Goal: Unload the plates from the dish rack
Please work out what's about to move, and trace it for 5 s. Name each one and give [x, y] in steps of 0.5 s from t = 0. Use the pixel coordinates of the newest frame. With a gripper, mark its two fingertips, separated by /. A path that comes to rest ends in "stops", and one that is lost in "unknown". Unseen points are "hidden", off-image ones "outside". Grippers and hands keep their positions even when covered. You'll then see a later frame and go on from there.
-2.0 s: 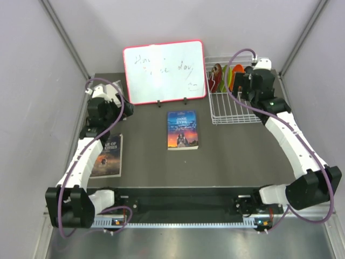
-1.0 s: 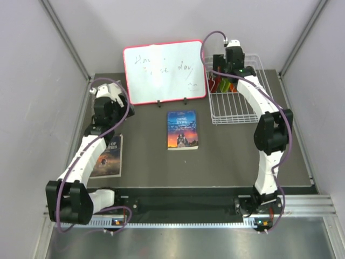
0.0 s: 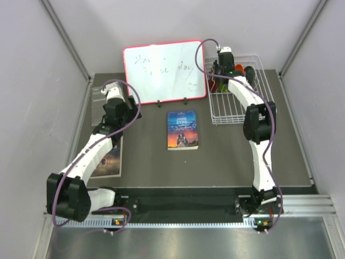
red floral plate: [214, 78] [213, 77] [209, 82] [204, 94] [196, 106] [192, 106] [189, 107] [180, 116] [160, 129] [149, 136] [148, 135]
robot's left gripper: [122, 114]/[138, 109] [119, 116]/[137, 110] [123, 116]/[140, 111] [146, 108]/[160, 105] [173, 109]/[181, 105] [179, 103]/[183, 100] [179, 102]/[179, 102] [165, 110]/[165, 110] [139, 129]/[139, 129] [136, 134]/[136, 134] [134, 132]/[135, 132]
robot's right gripper: [217, 76]/[219, 76] [217, 76]/[218, 76] [233, 63]/[235, 63] [213, 91]/[214, 91] [205, 101]/[206, 101] [200, 104]/[200, 104] [196, 104]/[198, 105] [204, 96]/[210, 98] [224, 77]/[233, 79] [225, 77]/[235, 79] [227, 79]/[237, 81]

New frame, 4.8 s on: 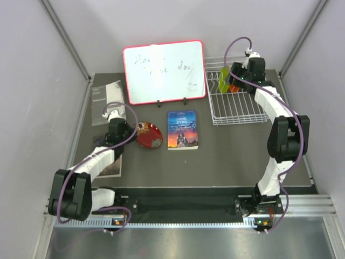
lime green plate: [225, 79] [225, 79] [225, 79] [225, 79] [225, 79] hidden [211, 89] [198, 108] [192, 109] [179, 117] [152, 133]
robot's left gripper: [135, 133]/[135, 133] [132, 135]/[134, 133] [129, 143]/[134, 141] [126, 136]/[142, 130] [132, 126]/[147, 122] [133, 125]/[149, 120] [147, 116]/[160, 114] [170, 113]/[180, 111] [182, 105]/[182, 105] [168, 113]/[169, 112] [137, 132]/[138, 132]
robot's right gripper: [227, 79]/[237, 81] [227, 78]/[238, 79] [226, 78]/[237, 79] [226, 74]/[233, 74] [229, 77]/[230, 77] [237, 70]/[238, 70] [225, 82]/[225, 82] [207, 106]/[207, 106] [199, 109]/[199, 109] [199, 100]/[208, 102] [224, 78]/[238, 81]

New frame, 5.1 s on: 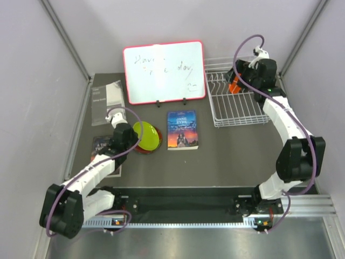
orange plate: [237, 79] [237, 79] [237, 79] [237, 79] [236, 79] hidden [226, 77] [195, 106] [184, 113] [169, 118] [151, 130]
robot's left gripper: [135, 134]/[136, 134] [130, 142]/[138, 138] [127, 147]/[141, 141] [139, 126]/[153, 122] [146, 123]/[159, 121] [145, 124]/[160, 122] [154, 117]/[168, 115] [168, 111]/[178, 109] [175, 107]/[175, 107] [162, 111]/[162, 111] [138, 135]/[139, 135]
robot's right gripper: [225, 75]/[240, 78] [227, 72]/[242, 75] [230, 69]/[245, 71] [233, 72]/[246, 73] [242, 78]/[242, 78] [242, 76]/[242, 76] [238, 75]/[239, 75] [203, 106]/[204, 106] [191, 114]/[191, 114] [190, 103]/[200, 104] [220, 83]/[234, 85]

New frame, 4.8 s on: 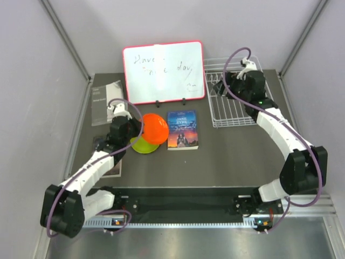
orange plate: [154, 128] [145, 135] [138, 136] [137, 138] [141, 138] [143, 137] [143, 137] stops
robot's left gripper: [142, 123]/[142, 123] [134, 136]/[134, 136] [125, 133]/[125, 133] [123, 136]/[124, 135] [122, 143]/[133, 138] [126, 145]/[137, 140] [125, 141]/[136, 136] [129, 140]/[140, 136] [129, 133]/[144, 128] [147, 119]/[161, 120] [149, 120]/[163, 121]
robot's right gripper: [214, 87]/[227, 88] [221, 81]/[235, 83] [217, 84]/[230, 87] [217, 87]/[230, 89] [218, 86]/[231, 89] [223, 85]/[236, 88] [223, 85]/[236, 88] [223, 89]/[236, 91] [235, 73]/[250, 75] [248, 72]/[262, 74] [252, 74]/[262, 76]

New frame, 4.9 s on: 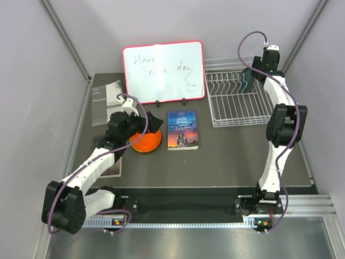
dark teal plate: [247, 80] [245, 80] [244, 79] [240, 81] [224, 91] [208, 102] [188, 109] [176, 113] [169, 116] [155, 126] [145, 134]
robot's left gripper: [149, 120]/[163, 120] [149, 121]/[162, 122] [147, 124]/[161, 123] [146, 124]/[161, 123] [148, 121]/[162, 121] [155, 118]/[167, 117] [160, 116]/[170, 114] [166, 111]/[168, 111] [163, 113]/[164, 113] [143, 124]/[145, 123] [134, 131]/[136, 131]
robot's right gripper: [253, 74]/[263, 75] [250, 81]/[252, 81] [250, 83]/[252, 83] [253, 74]/[255, 74] [253, 68]/[255, 69] [217, 104]/[219, 104] [194, 109]/[196, 109] [181, 114]/[182, 114] [177, 117]/[181, 118] [188, 103]/[197, 103] [190, 103]/[199, 103]

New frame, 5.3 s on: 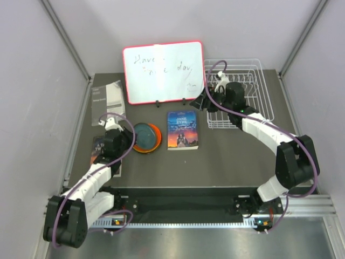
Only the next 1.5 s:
robot's left gripper: [134, 135]/[136, 134] [132, 136]/[137, 133] [128, 138]/[138, 133] [125, 125]/[141, 120]
robot's right gripper: [190, 103]/[199, 104] [191, 103]/[200, 104] [193, 105]/[203, 105] [202, 103]/[217, 103]

